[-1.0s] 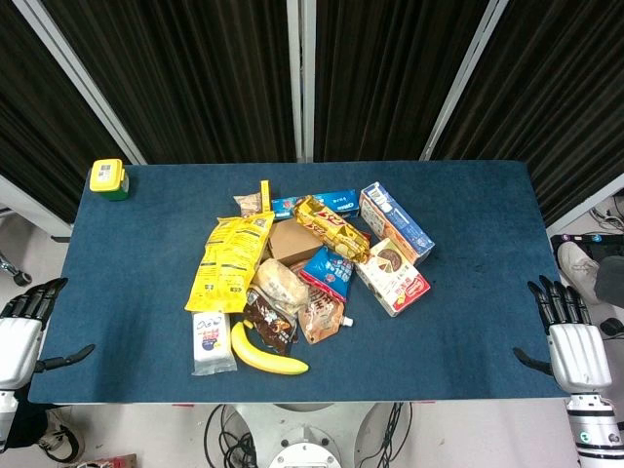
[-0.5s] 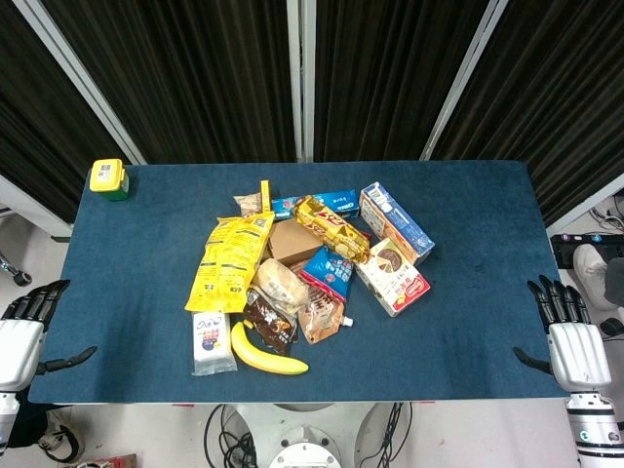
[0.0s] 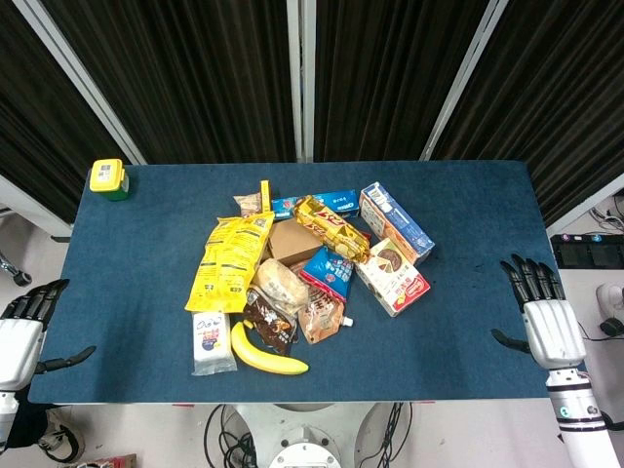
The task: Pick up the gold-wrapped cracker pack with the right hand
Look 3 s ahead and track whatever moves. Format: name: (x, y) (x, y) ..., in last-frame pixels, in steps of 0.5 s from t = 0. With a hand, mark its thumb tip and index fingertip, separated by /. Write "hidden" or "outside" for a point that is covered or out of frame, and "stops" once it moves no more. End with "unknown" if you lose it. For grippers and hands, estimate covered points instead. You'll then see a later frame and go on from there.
gold-wrapped cracker pack: (331, 229) (331, 229) (331, 229) (331, 229) (329, 230) (331, 229) (312, 225)
left robot hand: (95, 347)/(68, 280) (94, 350)/(67, 283) (89, 352)/(60, 285) (84, 352)/(55, 286) (81, 350)/(51, 283) stops
right robot hand: (492, 331)/(501, 261) (416, 279)/(419, 208) (347, 260)/(352, 193) (332, 255)/(342, 199) (325, 253)/(331, 207) (326, 247)/(332, 209) (313, 247)/(314, 206)

